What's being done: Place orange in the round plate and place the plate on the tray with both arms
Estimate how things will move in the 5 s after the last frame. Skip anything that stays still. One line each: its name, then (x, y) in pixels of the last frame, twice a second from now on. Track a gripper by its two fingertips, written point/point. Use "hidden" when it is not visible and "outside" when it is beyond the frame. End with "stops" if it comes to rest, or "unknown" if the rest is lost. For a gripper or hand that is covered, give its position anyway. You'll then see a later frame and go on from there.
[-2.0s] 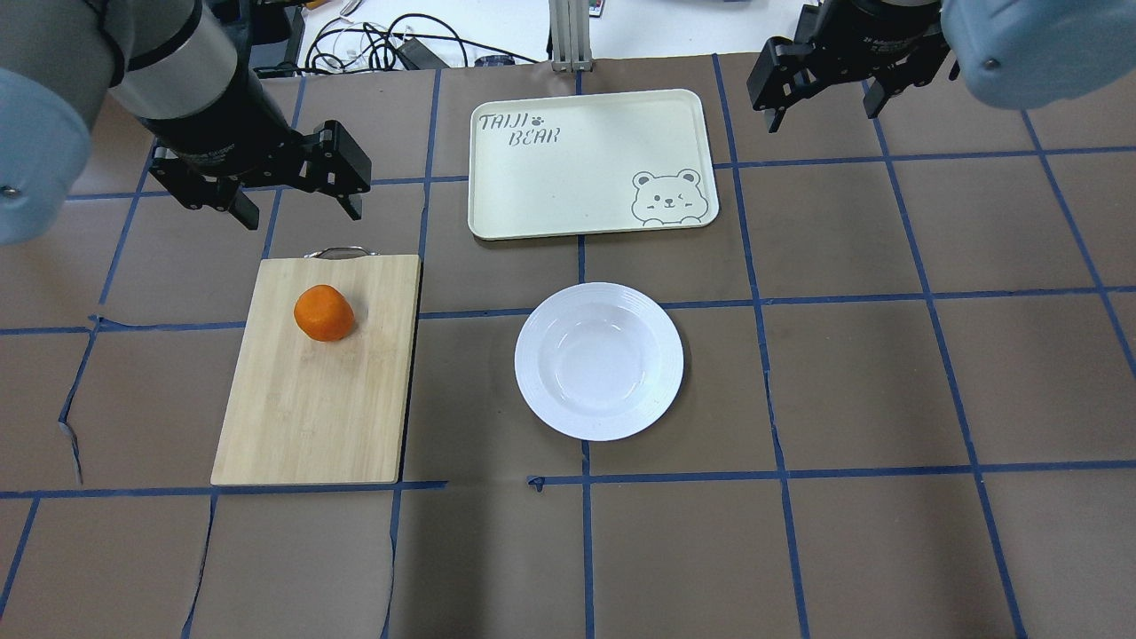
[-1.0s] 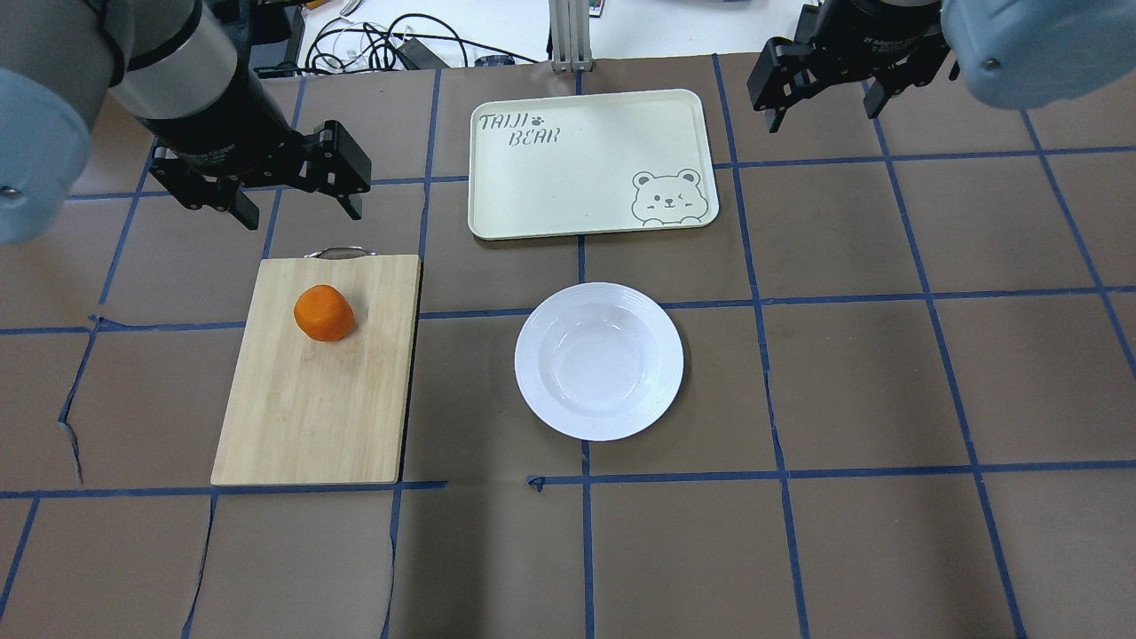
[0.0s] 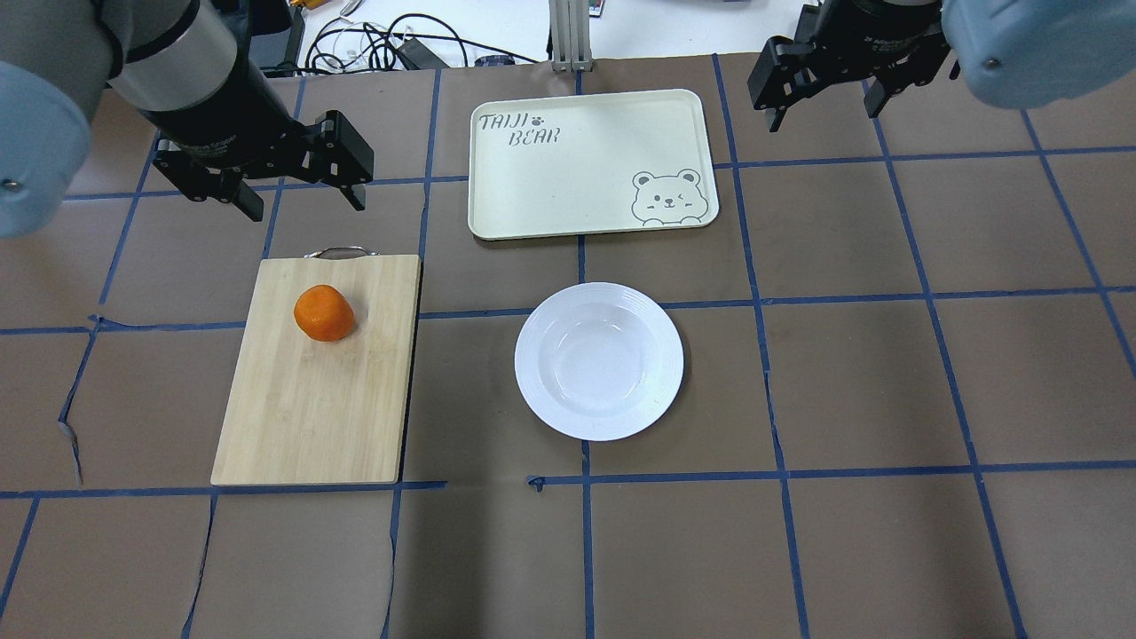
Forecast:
orange: (323, 312) (323, 312) (323, 312) (323, 312) (323, 312) (329, 307) (387, 316) (484, 336) (580, 355) (589, 353) (589, 353)
robot's left gripper: (262, 214)/(355, 204) (259, 210)/(349, 200) (285, 239)/(363, 230) (269, 270)/(340, 269) (282, 299)/(348, 299) (298, 309)/(346, 309) (342, 296)/(390, 289) (488, 311)/(534, 290) (560, 359)/(603, 334) (534, 332)/(594, 299) (378, 212)/(454, 186)
robot's right gripper: (774, 123)/(864, 111) (774, 122)/(865, 112) (769, 120)/(859, 115) (761, 120)/(851, 116) (763, 119)/(853, 115) (765, 120)/(856, 117) (767, 121)/(857, 117) (768, 119)/(859, 116) (775, 117)/(866, 113) (796, 102)/(886, 94) (756, 159)/(836, 156)

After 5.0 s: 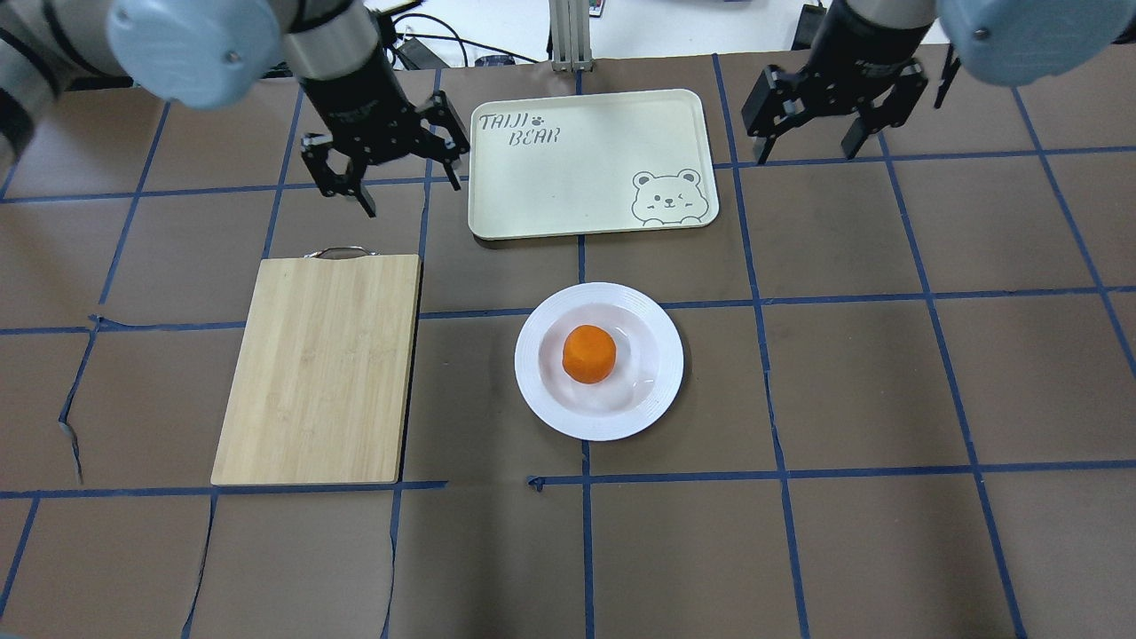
orange: (589, 353) (589, 353) (589, 353) (588, 353) (577, 351) (565, 349) (560, 328) (569, 258) (579, 188) (585, 123) (571, 120)
white round plate: (598, 360) (598, 360) (598, 360) (597, 360) (588, 360) (580, 359) (576, 338) (586, 267) (596, 195) (601, 130) (594, 133)
robot's left gripper: (378, 212)/(454, 186) (288, 177)/(382, 156) (286, 218)/(378, 198) (283, 213)/(374, 194) (276, 217)/(368, 201) (273, 223)/(366, 209) (269, 232)/(363, 218) stops
robot's right gripper: (756, 159)/(836, 156) (665, 230)/(728, 239) (634, 281)/(690, 295) (630, 315)/(683, 327) (631, 343)/(675, 354) (629, 362)/(652, 370) (617, 364)/(622, 366) (611, 313)/(615, 315) (642, 211)/(645, 213) (643, 142)/(646, 145) (635, 150)/(638, 153)

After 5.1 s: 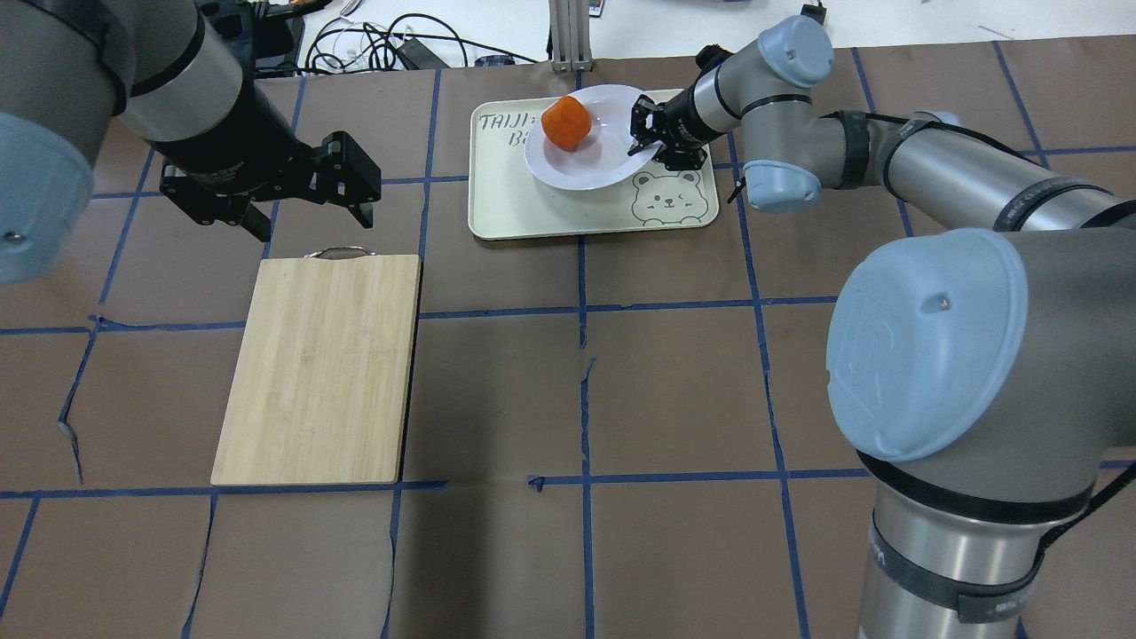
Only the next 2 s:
robot's right gripper: (635, 150)/(640, 155) (655, 139)/(693, 163) (729, 149)/(788, 156) (781, 129)/(860, 126) (825, 110)/(924, 101)

